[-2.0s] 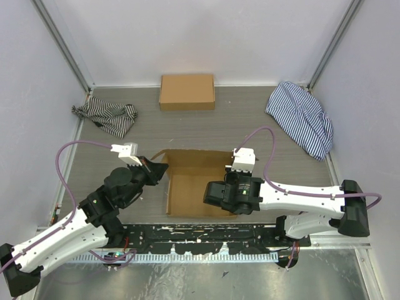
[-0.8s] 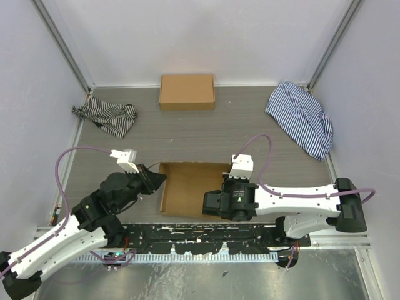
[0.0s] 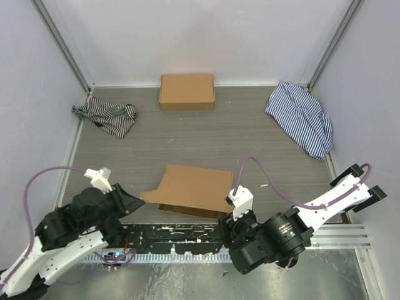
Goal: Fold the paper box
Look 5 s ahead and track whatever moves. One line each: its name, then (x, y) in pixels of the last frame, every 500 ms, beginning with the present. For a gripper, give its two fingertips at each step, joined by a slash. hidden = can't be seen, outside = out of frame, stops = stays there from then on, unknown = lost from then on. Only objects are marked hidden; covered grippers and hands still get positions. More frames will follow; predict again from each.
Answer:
brown cardboard box: (194, 192) (196, 194) (196, 194) (196, 196) (195, 198) (200, 176) (198, 156) (197, 148) stops
robot's left gripper: (140, 202)/(143, 201) (149, 187)/(154, 186) (160, 174)/(166, 174) (174, 167)/(176, 167) (176, 192)/(176, 192) (182, 174)/(182, 174) (185, 139)/(185, 139) (163, 136)/(175, 136) (156, 166)/(169, 164) (158, 169)/(171, 168) (161, 169)/(173, 168)
robot's right gripper: (217, 227)/(232, 217) (232, 203)/(239, 199) (213, 166)/(230, 164) (232, 148)/(232, 148) (222, 192)/(222, 192) (220, 166)/(221, 166) (218, 136)/(218, 136) (219, 126)/(240, 128) (224, 163)/(244, 163) (221, 159)/(241, 159) (218, 161)/(237, 159)

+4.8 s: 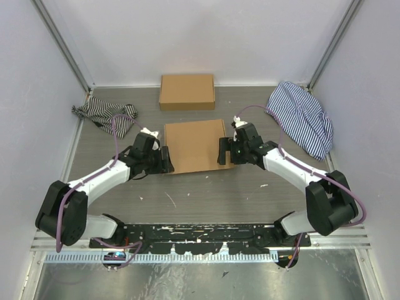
robot's left gripper: (161, 170)/(173, 169) (162, 165)/(174, 164) (165, 167)/(177, 166) (169, 169)/(180, 168) (168, 170)/(179, 170) (168, 172)/(179, 171) (168, 174)/(179, 173) (163, 177)/(175, 176) (168, 179)/(179, 179) stops
robot's right gripper: (219, 161)/(238, 160) (218, 158)/(237, 156) (213, 163)/(232, 160) (213, 167)/(231, 164) (213, 168)/(231, 165) (213, 168)/(231, 165) (214, 170)/(233, 168) (216, 171)/(236, 168) (214, 171)/(233, 169) stops

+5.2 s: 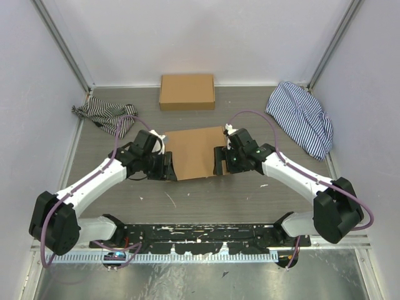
brown cardboard box: (196, 154) (196, 155) (196, 155) (196, 156) (196, 156) (196, 156) (196, 156) (196, 159) (197, 161) stops
robot's left gripper: (166, 179)/(176, 179) (167, 181)/(177, 181) (156, 177)/(170, 177) (160, 177)/(173, 177) (160, 177)/(174, 177) (159, 176)/(174, 176) (165, 176)/(178, 176) (165, 179)/(177, 179) (167, 182)/(178, 181) stops

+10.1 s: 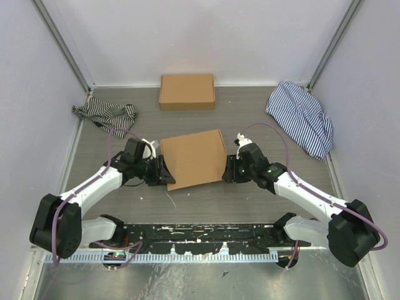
robot's left gripper: (168, 184)/(175, 181) (168, 184)/(175, 182) (164, 185)/(171, 183) (166, 184)/(173, 182) (165, 184)/(172, 182) (163, 184)/(170, 182) (155, 178)/(163, 177) (171, 175)/(171, 175) (177, 182)/(177, 182) (177, 182)/(177, 182) (182, 178)/(182, 178)
robot's right gripper: (223, 177)/(232, 177) (222, 178)/(231, 177) (221, 179)/(230, 178) (221, 178)/(230, 177) (220, 179)/(229, 178) (219, 179)/(228, 178) (216, 173)/(227, 171) (190, 114)/(190, 113) (188, 131)/(189, 131) (188, 138)/(189, 137) (183, 135)/(183, 135)

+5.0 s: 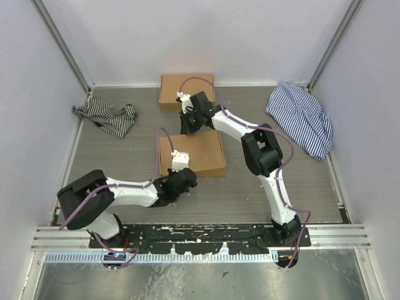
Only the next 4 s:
brown cardboard box: (192, 155) (189, 162) (194, 164) (202, 173) (202, 172) (201, 171) (195, 166) (192, 163) (191, 161)
robot's left gripper: (183, 177)/(183, 177) (176, 179)/(181, 180) (181, 181)/(186, 182) (186, 186)/(193, 188) (213, 203)/(217, 205) (222, 205)/(225, 207) (220, 191)/(222, 192) (212, 187)/(221, 191) (195, 166)/(216, 174)
robot's right gripper: (181, 135)/(182, 135) (185, 140)/(186, 139) (194, 141)/(196, 140) (213, 147)/(216, 146) (231, 125)/(235, 125) (227, 149)/(229, 149) (213, 145)/(216, 145) (213, 141)/(220, 140) (225, 119)/(247, 120)

